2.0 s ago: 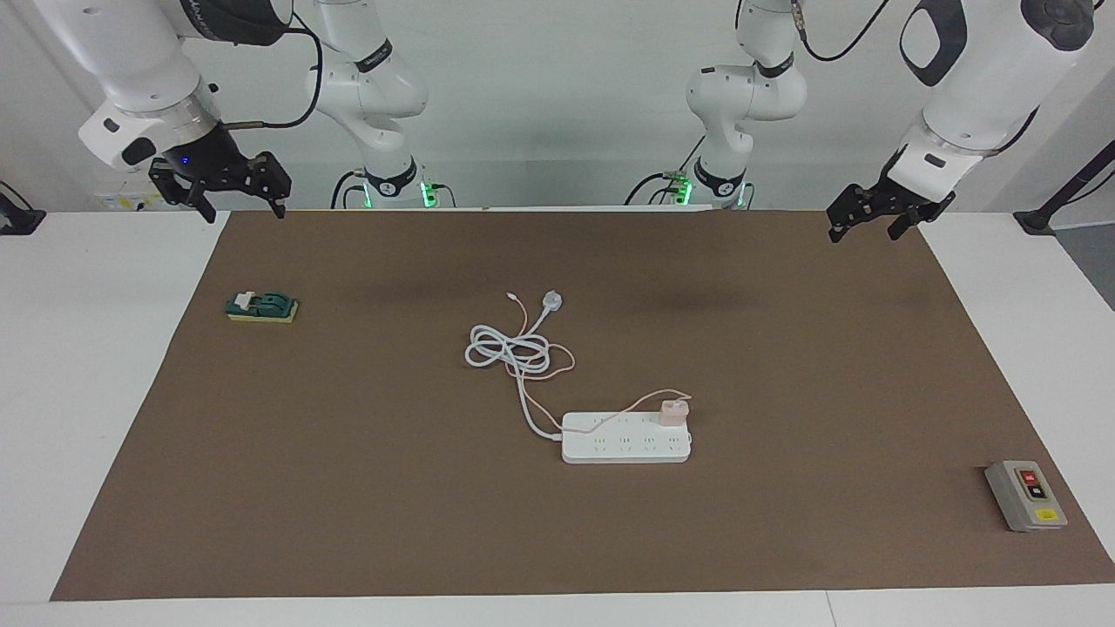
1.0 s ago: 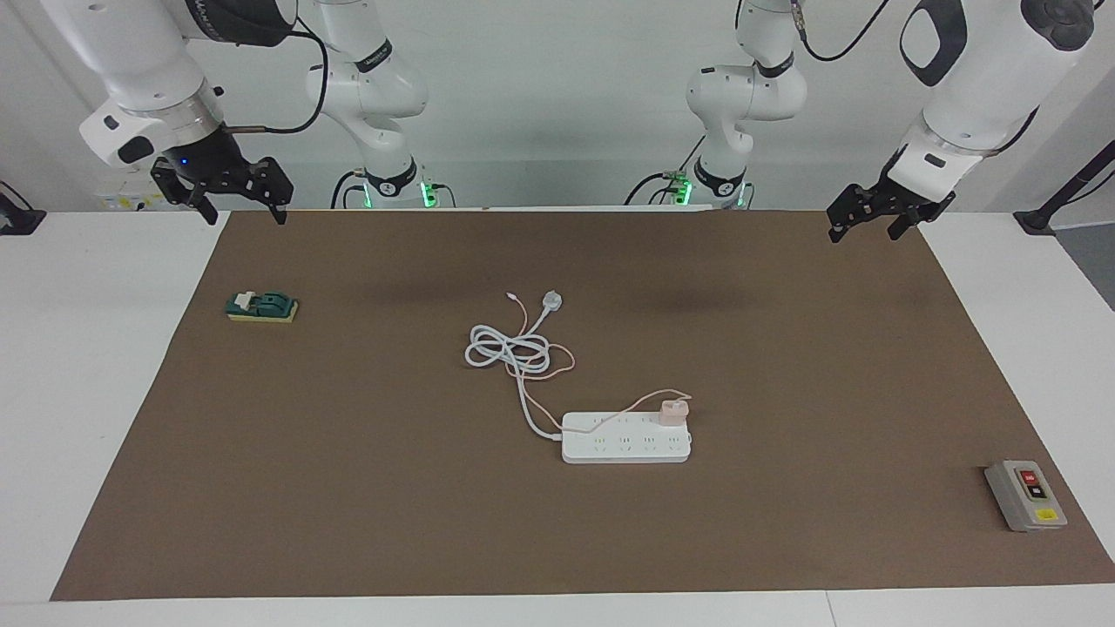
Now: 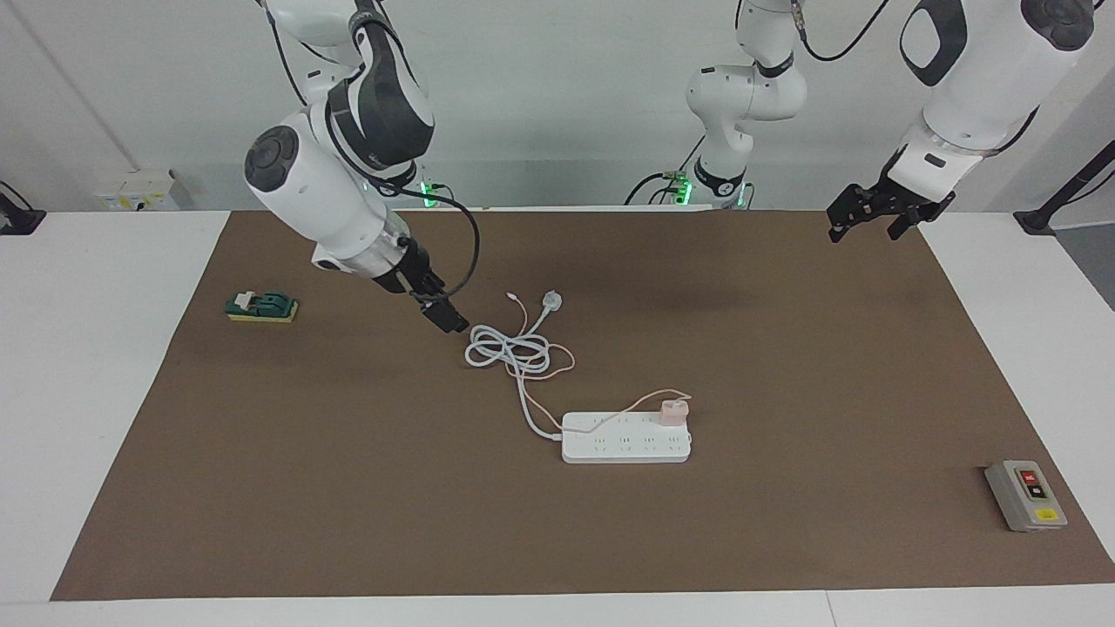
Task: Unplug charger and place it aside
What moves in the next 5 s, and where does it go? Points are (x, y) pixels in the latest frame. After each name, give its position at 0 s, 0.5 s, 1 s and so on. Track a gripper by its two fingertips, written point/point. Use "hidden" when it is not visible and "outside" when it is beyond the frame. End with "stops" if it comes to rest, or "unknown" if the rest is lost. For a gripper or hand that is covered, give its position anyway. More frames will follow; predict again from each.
robot's left gripper: (837, 237)/(891, 234) (833, 231)/(884, 221) (818, 270)/(843, 237) (749, 382)/(748, 333) (698, 427)/(692, 378) (690, 432)/(683, 382) (690, 437)/(681, 389) (686, 434)/(679, 389) (675, 424)/(670, 391) (673, 420)/(671, 403) (673, 419)/(671, 402)
robot's right gripper: (437, 289)/(460, 325) (525, 338)/(531, 385) (560, 372)/(560, 420) (580, 389)/(584, 436) (584, 399)/(591, 445) (586, 406)/(594, 452) (584, 413)/(591, 459) stops

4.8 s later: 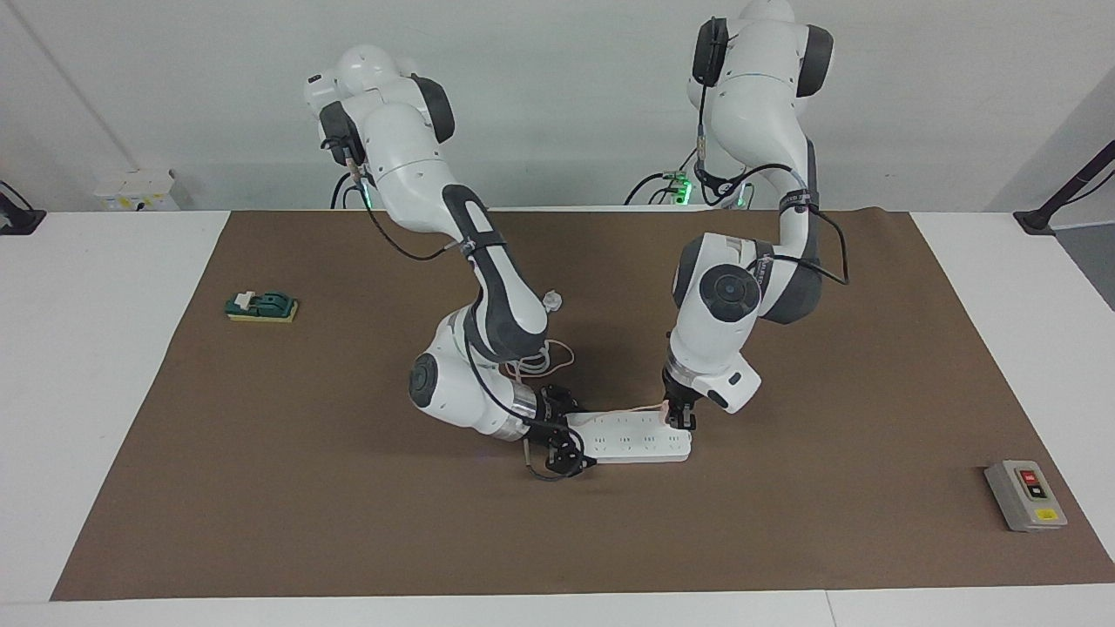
pink charger with thin cable: (674, 411) (679, 397) (690, 372) (755, 358) (816, 333) (832, 311) (823, 305) (818, 299) stops
robot's left gripper: (673, 420)/(671, 402) (679, 403)/(678, 385) (691, 375)/(693, 358) (761, 360)/(770, 346) (814, 330)/(829, 323) (834, 304)/(848, 303) (815, 300)/(827, 300) (825, 296)/(857, 295) (867, 285)/(905, 281) (876, 266)/(919, 256) (863, 233)/(912, 223)
robot's right gripper: (584, 417)/(591, 461) (584, 418)/(591, 461) (584, 418)/(591, 461) (582, 410)/(591, 456) (554, 381)/(564, 431) (483, 335)/(494, 385) (412, 302)/(433, 342) (329, 297)/(377, 316) (256, 281)/(320, 282) (212, 246)/(280, 245) (212, 220)/(277, 219)

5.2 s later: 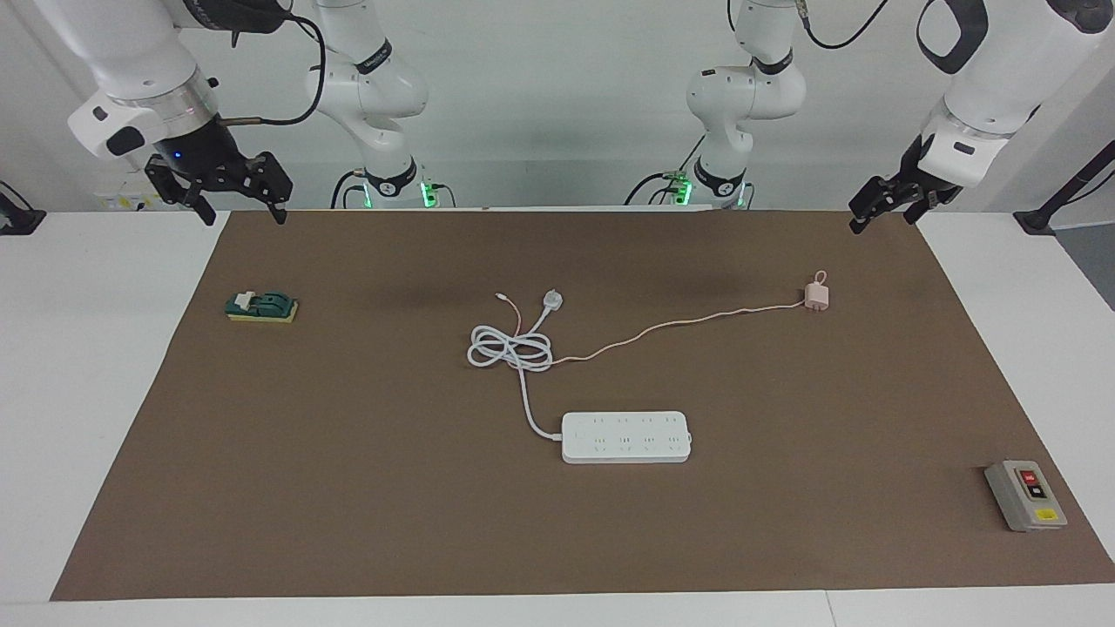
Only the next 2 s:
robot's left gripper: (858, 228)/(908, 219) (843, 234)/(895, 226) (838, 234)/(891, 228) stops

